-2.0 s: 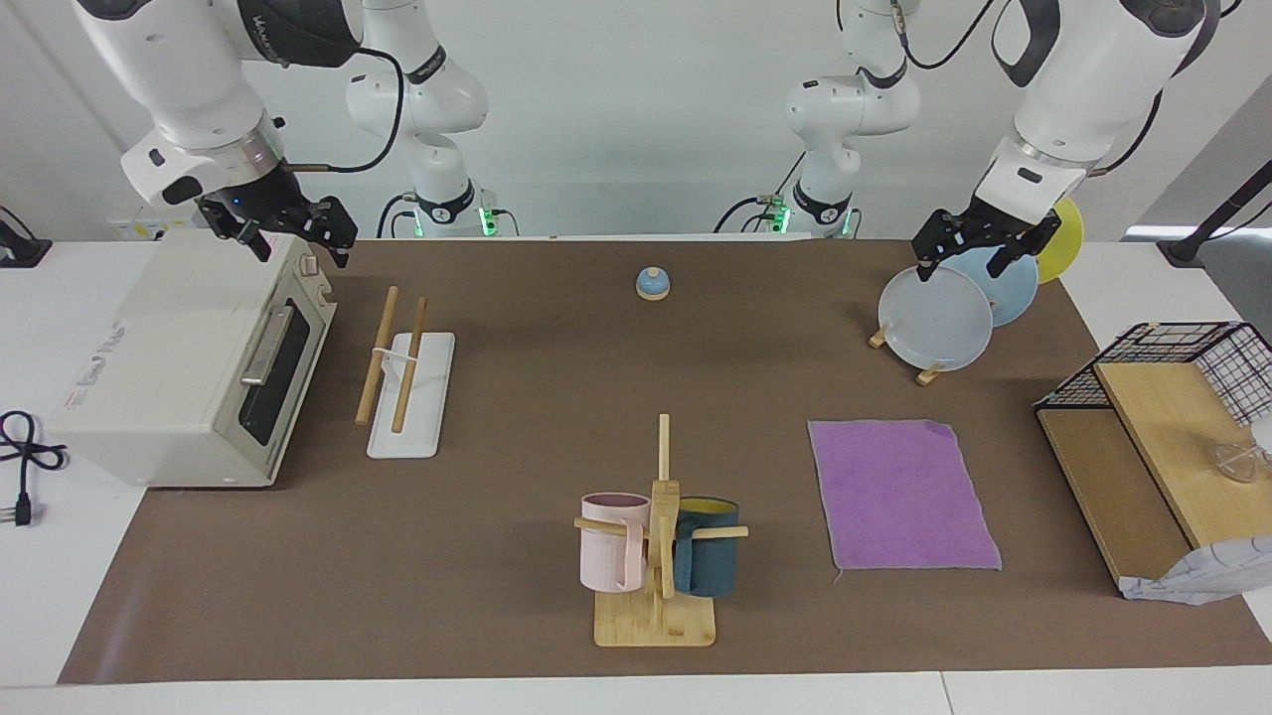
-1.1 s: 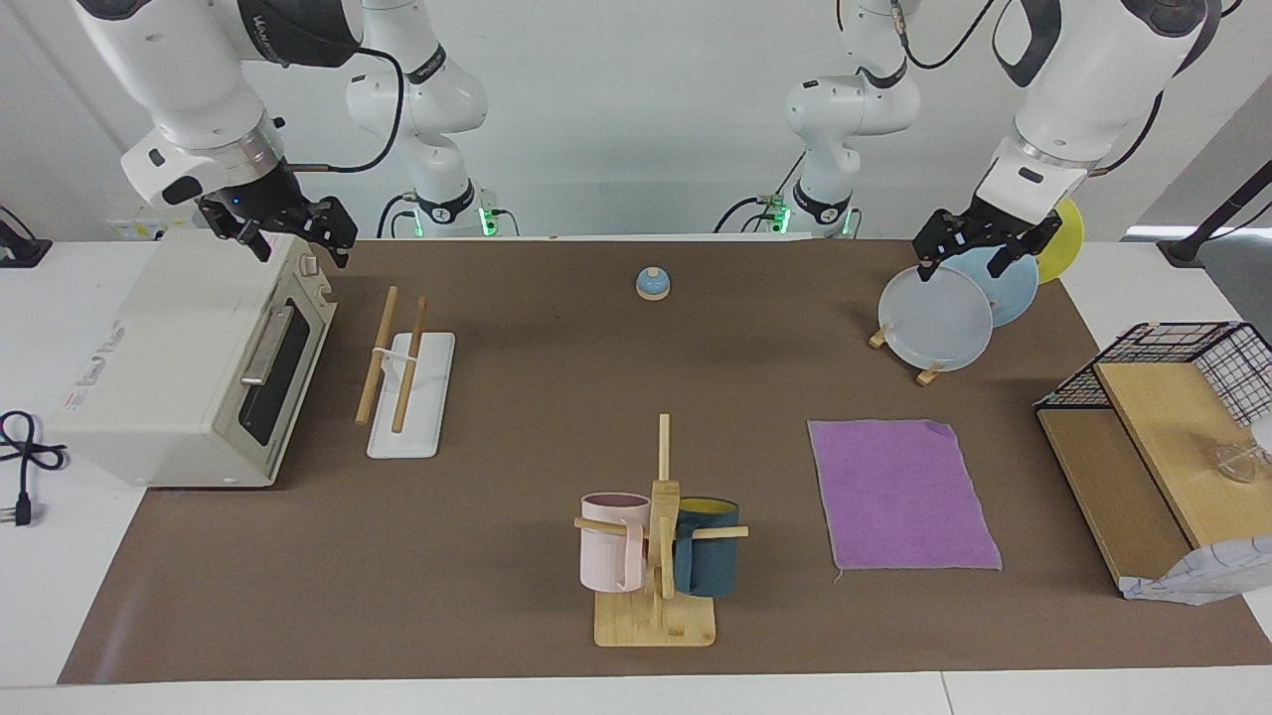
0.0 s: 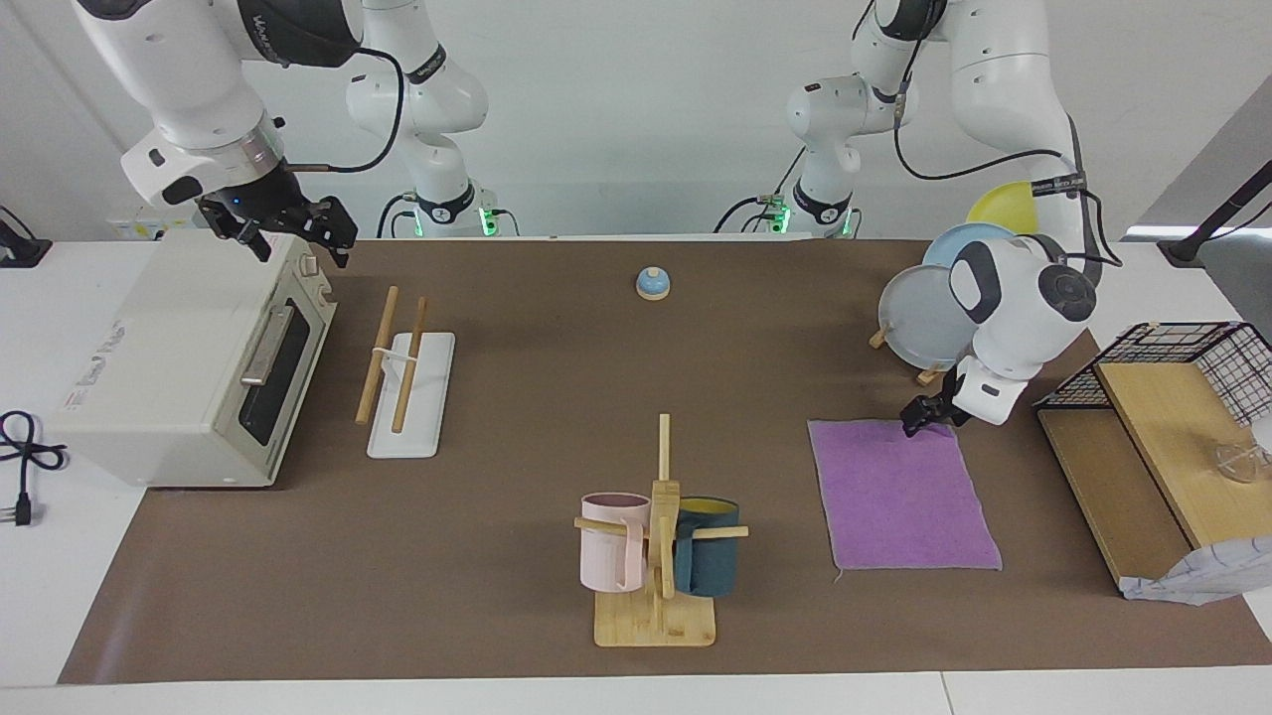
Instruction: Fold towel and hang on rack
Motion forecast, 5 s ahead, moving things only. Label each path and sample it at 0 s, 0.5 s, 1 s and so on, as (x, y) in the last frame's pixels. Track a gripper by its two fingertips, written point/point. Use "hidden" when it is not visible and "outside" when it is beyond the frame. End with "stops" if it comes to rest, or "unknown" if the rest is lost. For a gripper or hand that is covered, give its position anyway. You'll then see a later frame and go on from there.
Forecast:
purple and grey towel: (900, 493) (900, 493) (900, 493) (902, 493) (902, 493) (892, 494) (862, 489) (836, 482) stops
robot's left gripper: (909, 436)/(954, 425) (929, 439)/(966, 424) (935, 438)/(958, 428) (941, 436)/(950, 432) (943, 435)/(943, 434) (945, 439)/(946, 439) (809, 415)/(810, 416) (796, 412)/(825, 419) (820, 410)/(877, 420) (840, 428)/(889, 439) (830, 437)/(873, 446)

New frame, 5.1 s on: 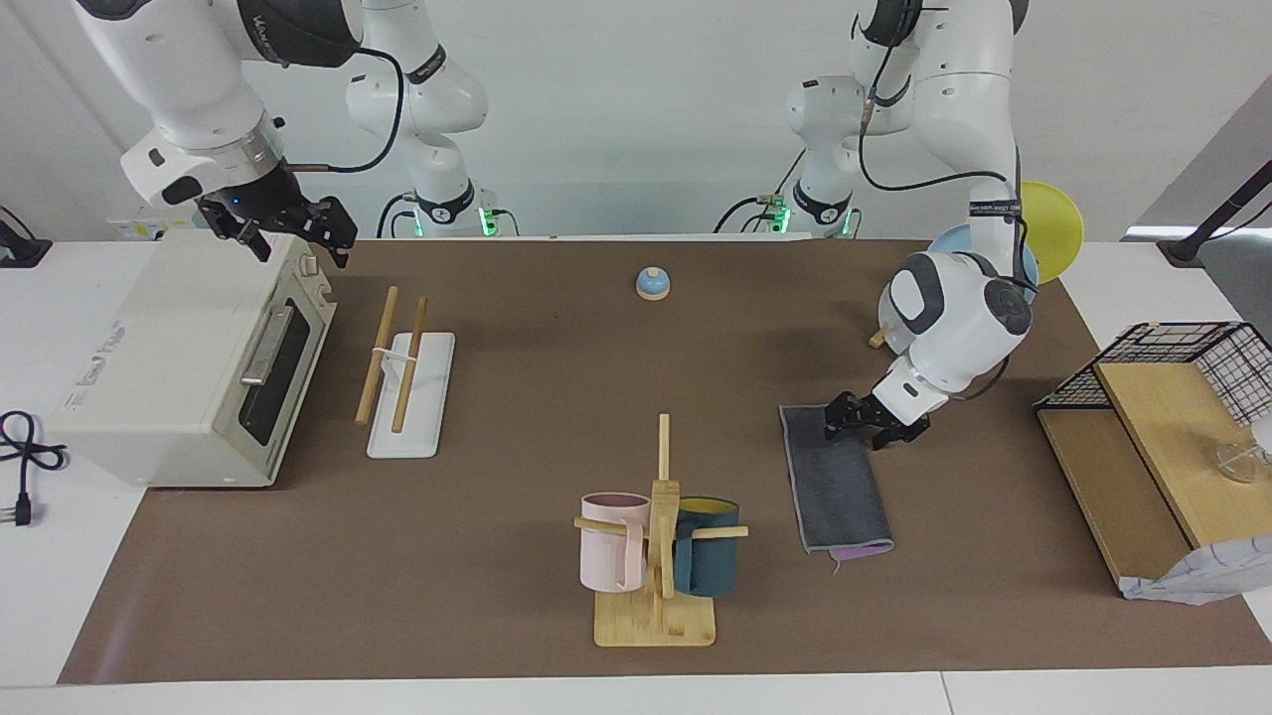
purple and grey towel: (835, 481) (835, 481) (835, 481) (834, 452) (800, 386) (737, 340) (682, 318) (634, 308) (620, 306) stops
robot's left gripper: (830, 437)/(873, 446) (832, 440)/(857, 445) (845, 443)/(846, 443) (853, 425)/(853, 424) (807, 372)/(807, 371) (749, 319)/(749, 318) (695, 293)/(695, 292) (639, 284)/(639, 283) (634, 281)/(634, 280) stops
robot's right gripper: (268, 256)/(340, 262) (268, 256)/(340, 262) (268, 256)/(340, 262) (273, 257)/(345, 261) (288, 262)/(360, 260) (332, 275)/(395, 271) (435, 251)/(463, 268) (544, 229)/(543, 271) (564, 244)/(567, 284) (597, 268)/(604, 305) (608, 288)/(611, 297)

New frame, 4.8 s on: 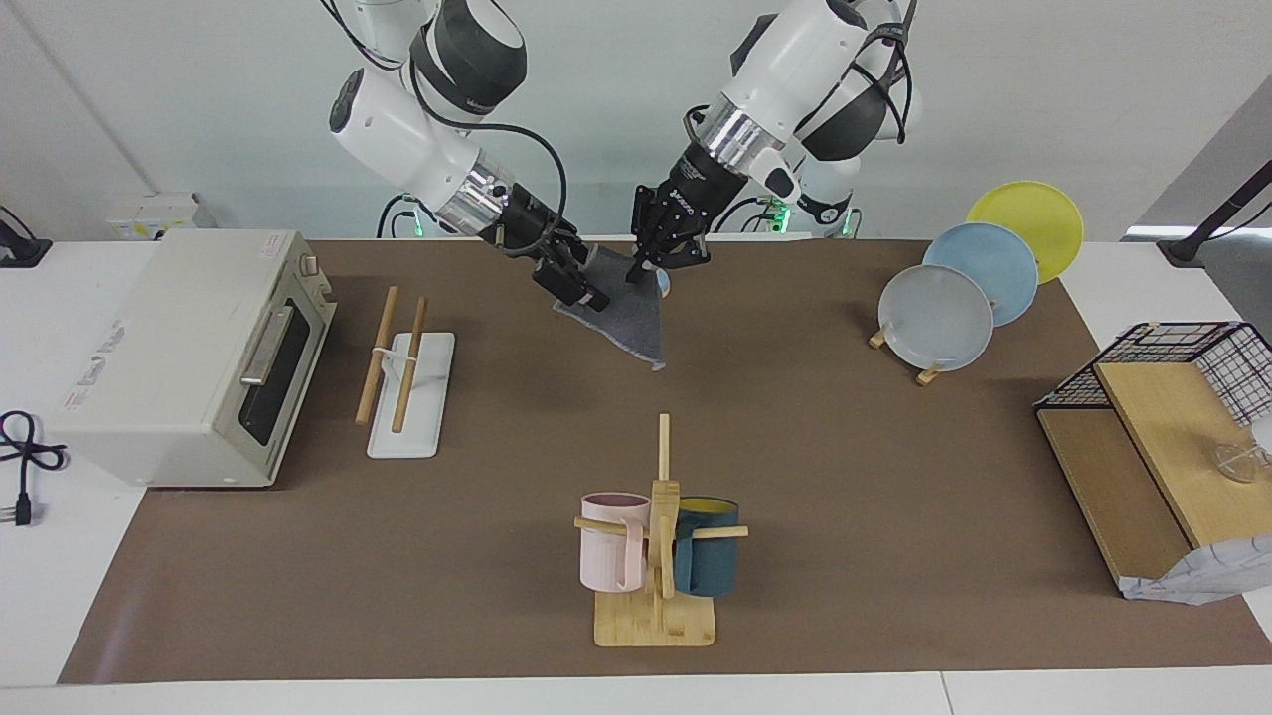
purple and grey towel: (618, 306) (628, 304) (619, 323) (567, 343) (478, 360) (431, 370) (395, 371) (383, 371) (386, 372) (398, 377) (403, 379)
robot's left gripper: (630, 280)/(629, 279) (628, 279)/(628, 278) (629, 277)/(626, 273) (669, 306)/(641, 266) (779, 339)/(767, 297) (863, 349)/(881, 321) (915, 316)/(973, 301) (921, 281)/(989, 274) (912, 284)/(978, 280) stops
robot's right gripper: (604, 280)/(611, 302) (610, 293)/(610, 293) (610, 293)/(610, 294) (550, 310)/(551, 310) (429, 334)/(430, 335) (372, 349)/(374, 349) (328, 362)/(330, 362) (315, 363)/(316, 363) (312, 361)/(321, 360) (270, 349)/(334, 343) (210, 280)/(290, 277)

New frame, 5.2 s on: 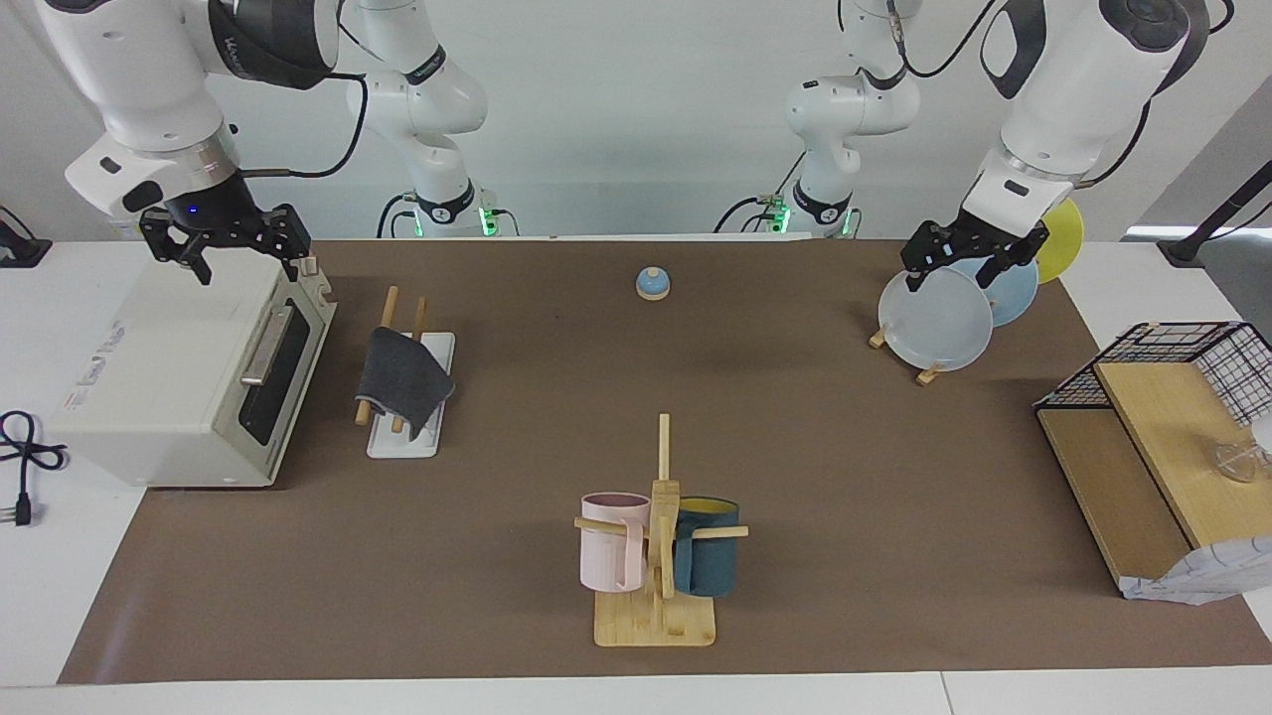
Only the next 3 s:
robot's right gripper: (217, 283)/(297, 280) (263, 268)/(339, 272) (242, 267)/(318, 273) (237, 268)/(314, 273) (243, 269)/(319, 273) (259, 268)/(333, 268) (262, 265)/(336, 265)

